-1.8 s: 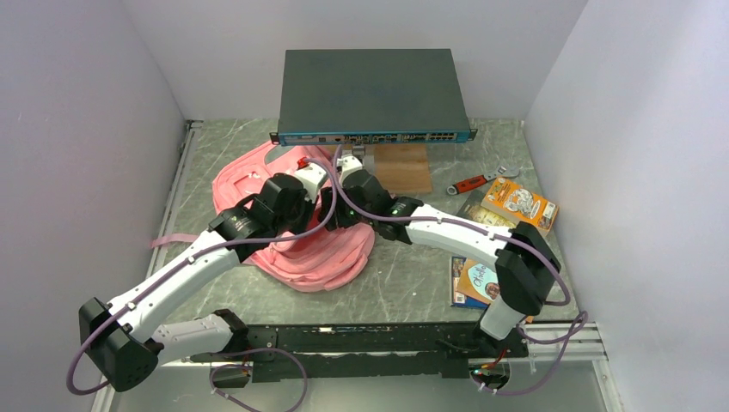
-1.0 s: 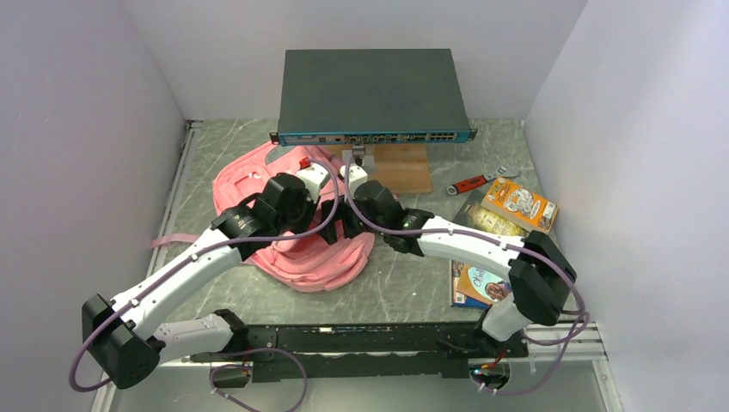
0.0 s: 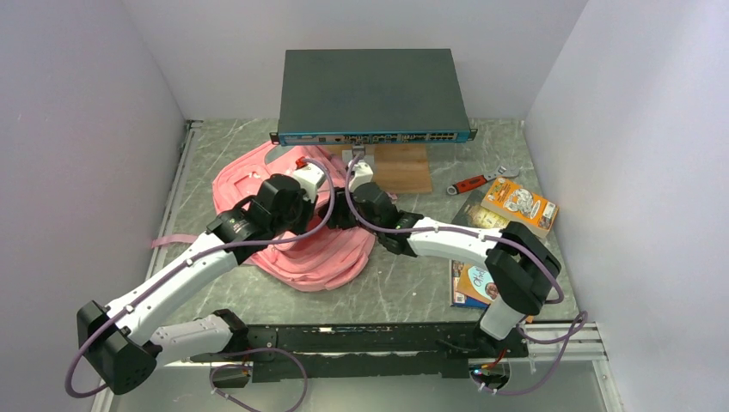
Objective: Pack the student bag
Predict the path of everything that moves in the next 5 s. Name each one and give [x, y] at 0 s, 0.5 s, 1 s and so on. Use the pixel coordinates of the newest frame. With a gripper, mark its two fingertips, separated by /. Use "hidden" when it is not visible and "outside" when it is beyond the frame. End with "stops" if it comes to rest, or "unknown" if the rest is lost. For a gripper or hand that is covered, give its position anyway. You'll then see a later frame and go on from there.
robot's left gripper: [311, 215]/[311, 215] [315, 215]/[315, 215] [319, 219]/[319, 219] [315, 220]/[337, 231] [277, 236]/[309, 238] [265, 246]/[278, 239] [274, 252]/[283, 244] [281, 247]/[281, 247] [282, 246]/[282, 246] stops
robot's right gripper: [320, 212]/[334, 209] [326, 208]/[335, 208] [333, 210]/[346, 209] [341, 231]/[360, 227] [316, 256]/[332, 255] [314, 250]/[323, 251] [309, 245]/[316, 246] [312, 253]/[324, 251] [285, 273]/[301, 264] [279, 273]/[294, 263] [276, 266]/[290, 258]

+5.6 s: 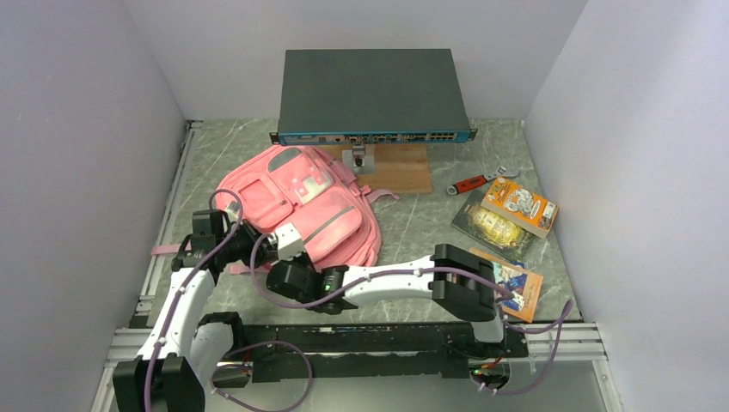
pink backpack: [300, 214] [297, 220] [295, 226] [294, 228] [293, 230] [293, 230] [293, 230] [295, 228] stops
robot's left gripper: [285, 249]/[285, 249] [277, 253]/[277, 253] [269, 259]/[269, 259] [244, 255]/[262, 238] [288, 246]/[317, 252] [315, 254]/[334, 267] [324, 258]/[329, 261] [320, 258]/[320, 258] [301, 256]/[301, 256] [283, 242]/[314, 249] [274, 242]/[306, 239]
robot's right gripper: [292, 263]/[292, 263] [317, 274]/[317, 274] [338, 264]/[339, 263] [350, 259]/[350, 259] [354, 261]/[354, 261] [355, 260]/[355, 260] [354, 259]/[355, 259] [359, 240]/[359, 239] [354, 207]/[354, 207] [356, 214]/[356, 214] [358, 217]/[373, 208]

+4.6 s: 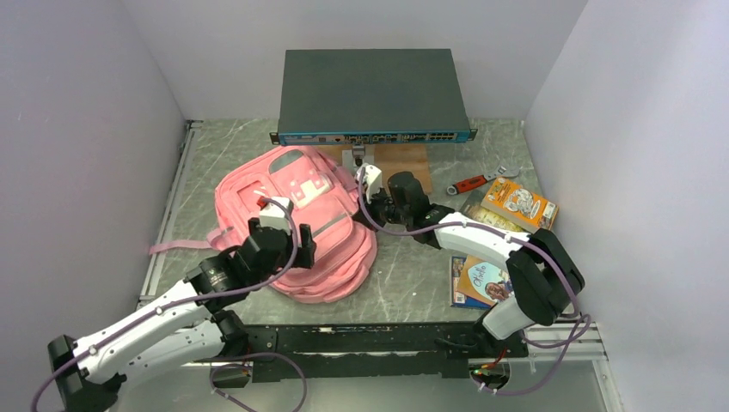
robot's left gripper: [282, 240]/[315, 245] [270, 243]/[302, 238] [242, 248]/[275, 235] [236, 251]/[270, 238] [255, 261]/[286, 250] [258, 260]/[288, 249] [258, 263]/[286, 252] [269, 261]/[294, 252] [279, 262]/[297, 255] [287, 255]/[287, 255] [276, 253]/[277, 253]
robot's right gripper: [353, 217]/[354, 215] [358, 228]/[374, 218] [316, 300]/[329, 276] [313, 287]/[317, 279] [317, 269]/[338, 250] [345, 271]/[366, 266] [361, 260]/[361, 260] [383, 238]/[383, 238] [385, 239]/[386, 239] [379, 249]/[395, 241] [368, 234]/[394, 233]

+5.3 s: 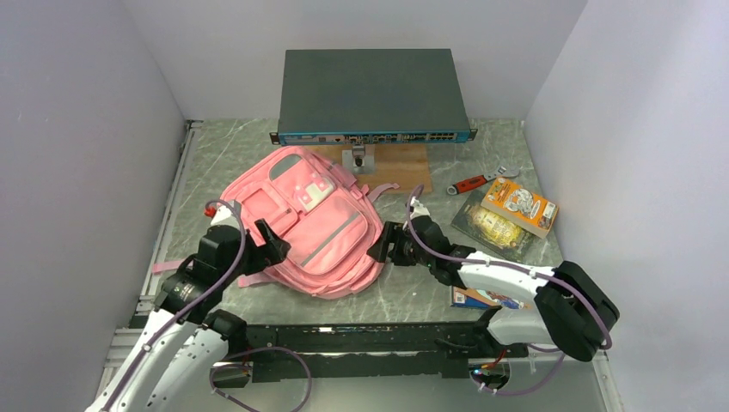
pink backpack: [303, 222] [295, 226] [287, 229] [283, 227] [281, 231] [278, 233] [276, 233] stops
robot's left gripper: [259, 255]/[288, 245] [318, 237]/[352, 245] [312, 241]/[345, 248] [317, 242]/[332, 246] [315, 247]/[315, 247] [306, 245]/[306, 245] [300, 243]/[300, 243] [296, 242]/[296, 242] stops
robot's right gripper: [369, 251]/[388, 253] [345, 280]/[350, 279] [382, 251]/[399, 252] [379, 240]/[398, 243] [364, 226]/[379, 231] [353, 218]/[361, 220] [347, 231]/[356, 222] [353, 243]/[357, 226] [347, 235]/[349, 221] [345, 236]/[346, 227] [346, 232]/[347, 228]

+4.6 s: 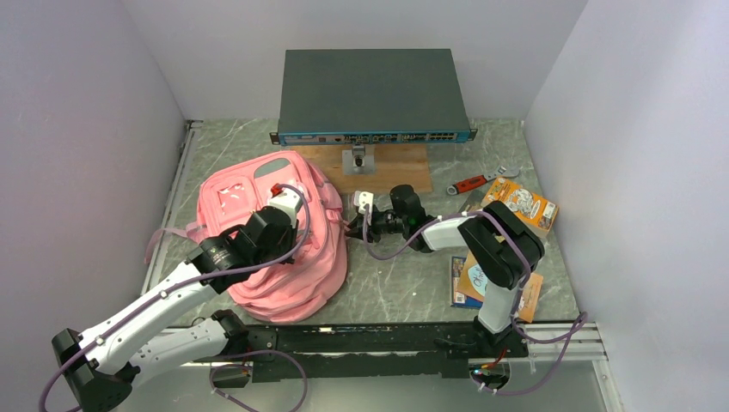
pink backpack: [272, 234] [272, 230] [272, 225] [274, 219] [283, 219] stops
robot's left gripper: [293, 243]/[293, 243] [293, 240]/[293, 240] [290, 223]/[290, 223] [304, 211]/[304, 211] [309, 207]/[330, 209] [334, 234]/[353, 242] [313, 242]/[341, 248] [307, 245]/[336, 249] [307, 249]/[335, 254] stops
robot's right gripper: [345, 234]/[346, 229] [346, 234]/[347, 230] [343, 256]/[344, 252] [335, 273]/[337, 269] [353, 270]/[355, 267] [356, 271]/[357, 267] [349, 295]/[357, 281] [354, 247]/[368, 251] [355, 243]/[365, 249] [352, 245]/[361, 250] [353, 247]/[355, 248]

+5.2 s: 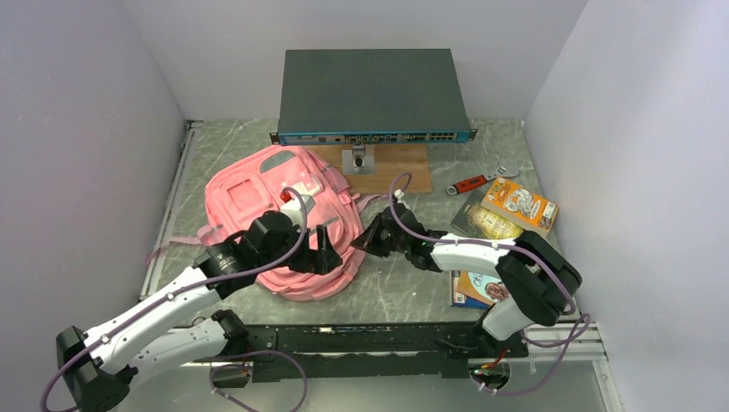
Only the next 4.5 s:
pink backpack: [286, 222] [284, 220] [282, 217] [281, 216] [281, 216] [282, 216] [286, 217] [307, 213] stops
robot's left gripper: [315, 256]/[341, 260] [328, 270]/[353, 272] [338, 271]/[354, 273] [333, 264]/[348, 261] [326, 265]/[342, 261] [332, 259]/[341, 256] [337, 262]/[337, 262] [331, 267]/[331, 267] [324, 274]/[324, 274] [325, 275]/[325, 275]
robot's right gripper: [353, 243]/[354, 243] [351, 231]/[351, 231] [345, 219]/[345, 220] [341, 217]/[341, 217] [342, 217]/[342, 217] [341, 218]/[341, 218] [352, 218]/[352, 218] [385, 209]/[385, 209] [375, 211]/[383, 217] [350, 244]/[363, 255]

